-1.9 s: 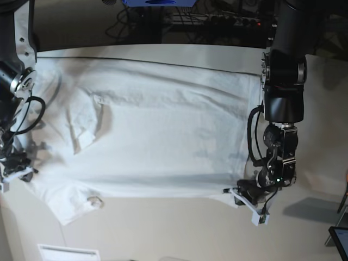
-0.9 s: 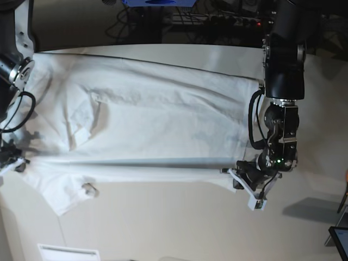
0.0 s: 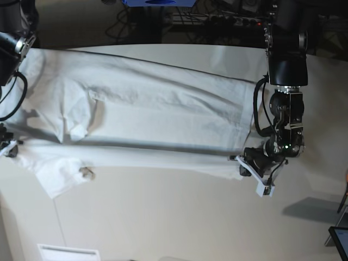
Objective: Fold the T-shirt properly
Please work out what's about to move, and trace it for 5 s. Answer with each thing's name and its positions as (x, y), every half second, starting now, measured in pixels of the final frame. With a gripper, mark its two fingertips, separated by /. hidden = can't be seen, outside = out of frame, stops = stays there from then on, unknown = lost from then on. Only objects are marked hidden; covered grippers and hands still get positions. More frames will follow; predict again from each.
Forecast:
white T-shirt: (126, 116) (126, 112) (126, 112) (126, 112) (127, 112) (128, 111) (129, 111) (129, 111) (129, 111) (129, 109) (127, 106)
robot's left gripper: (242, 169)/(242, 169) (244, 152)/(243, 152) (242, 151)/(241, 150) (241, 149)/(240, 149) (241, 148)/(240, 148) (241, 148)/(240, 148) (241, 148)/(240, 148) (241, 148)/(240, 148) (240, 156)/(239, 156) (240, 155)/(239, 155) (238, 152)/(237, 152)
robot's right gripper: (16, 154)/(14, 154) (27, 135)/(26, 135) (26, 134)/(24, 134) (1, 143)/outside (35, 184)/(18, 184) (57, 187)/(42, 186) (63, 179)/(48, 178) (58, 177)/(57, 177) (55, 172)/(54, 172) (40, 162)/(39, 162) (39, 121)/(38, 121)

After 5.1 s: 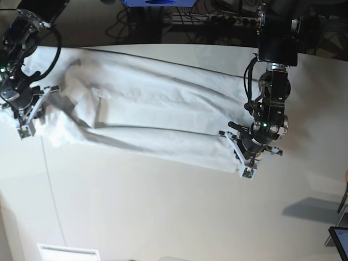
white T-shirt: (127, 105) (125, 104) (124, 102) (124, 101) (123, 101) (126, 100) (132, 99) (132, 99) (127, 98) stops
robot's left gripper: (238, 152)/(237, 152) (236, 152)/(236, 151) (232, 156)/(231, 156) (240, 154)/(239, 154) (239, 152)/(238, 151) (240, 137)/(239, 136) (249, 136)/(249, 135) (249, 136)/(249, 135) (244, 136)/(242, 133) (247, 137)/(240, 130) (237, 132)/(234, 129)
robot's right gripper: (43, 115)/(42, 115) (39, 92)/(38, 93) (39, 85)/(37, 85) (36, 81)/(35, 81) (37, 79)/(36, 79) (41, 77)/(40, 77) (53, 75)/(52, 75) (52, 77)/(51, 78) (42, 76)/(40, 77) (40, 80)/(31, 82) (25, 87)/(10, 88)

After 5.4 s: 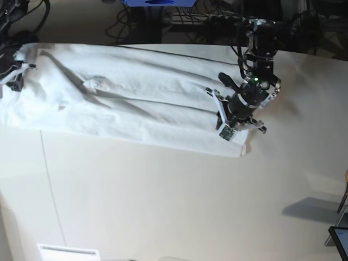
white T-shirt: (125, 97) (133, 111) (140, 125) (141, 125) (143, 126) (143, 127) (143, 127) (143, 127) (143, 127) (143, 126) (148, 123)
robot's left gripper: (220, 124)/(220, 124) (212, 126)/(212, 126) (236, 135)/(236, 135) (239, 138)/(239, 138) (283, 147)/(274, 146) (311, 118)/(285, 117) (292, 112)/(271, 115) (274, 130)/(256, 135) (252, 136)/(244, 138) (250, 135)/(247, 135) (254, 130)/(251, 130)
robot's right gripper: (23, 90)/(22, 90) (36, 105)/(35, 105) (41, 123)/(41, 123) (41, 128)/(40, 128) (33, 138)/(32, 138) (32, 129)/(32, 129) (33, 127)/(33, 127) stops

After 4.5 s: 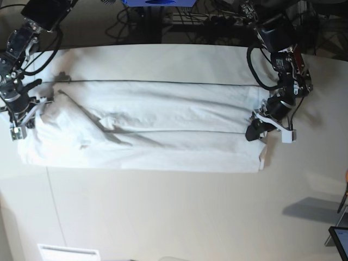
white T-shirt: (143, 126) (148, 123) (135, 124) (126, 124) (123, 124) stops
robot's left gripper: (250, 135)/(247, 135) (254, 130)/(251, 130) (223, 145)/(220, 142) (190, 134)/(187, 131) (171, 131)/(169, 127) (164, 130)/(161, 127) (157, 146)/(154, 142) (189, 149)/(185, 146) (265, 132)/(255, 128) (301, 104)/(291, 101) (308, 100)/(298, 97)
robot's right gripper: (35, 127)/(35, 127) (35, 127)/(35, 127) (35, 127)/(35, 127) (36, 127)/(35, 127) (35, 127)/(35, 128) (36, 127)/(35, 128) (36, 127)/(35, 127) (42, 126)/(42, 126) (102, 113)/(95, 118) (158, 104)/(139, 119) (172, 95)/(155, 106)

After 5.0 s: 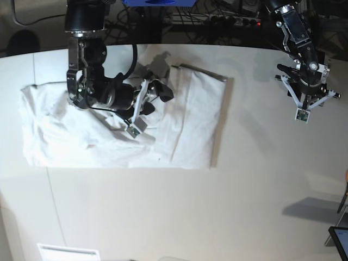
white T-shirt: (123, 122) (123, 122) (122, 122) (117, 125) (113, 126) (111, 126) (108, 126) (107, 126) (105, 126) stops
robot's left gripper: (308, 100)/(298, 97) (307, 100)/(298, 97) (307, 100)/(298, 97) (307, 99)/(298, 96) (304, 96)/(295, 93) (304, 95)/(295, 93) (304, 95)/(295, 93) (298, 106)/(289, 103) (236, 133)/(226, 128) (188, 144)/(178, 138) (179, 139)/(170, 134)
robot's right gripper: (172, 95)/(155, 106) (178, 102)/(167, 110) (173, 108)/(172, 109) (162, 124)/(160, 126) (135, 133)/(134, 134) (136, 127)/(135, 128) (121, 128)/(120, 129) (116, 127)/(115, 127) (109, 125)/(107, 124) stops

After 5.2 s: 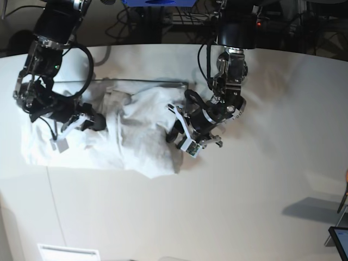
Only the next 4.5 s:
white T-shirt: (103, 126) (103, 125) (103, 125) (103, 125) (103, 126) (100, 126) (97, 128) stops
robot's left gripper: (178, 139)/(170, 133) (177, 140)/(169, 134) (180, 140)/(172, 134) (180, 141)/(172, 135) (181, 141)/(172, 134) (181, 141)/(172, 135) (188, 155)/(179, 148) (165, 157)/(156, 150) (127, 156)/(118, 148) (130, 145)/(127, 143)
robot's right gripper: (107, 126)/(104, 125) (112, 148)/(95, 151) (125, 158)/(109, 157) (135, 158)/(118, 158) (136, 153)/(135, 153) (123, 151)/(122, 151) (105, 149)/(104, 149) (105, 149)/(97, 146) (84, 162)/(73, 159) (96, 126)/(96, 126)

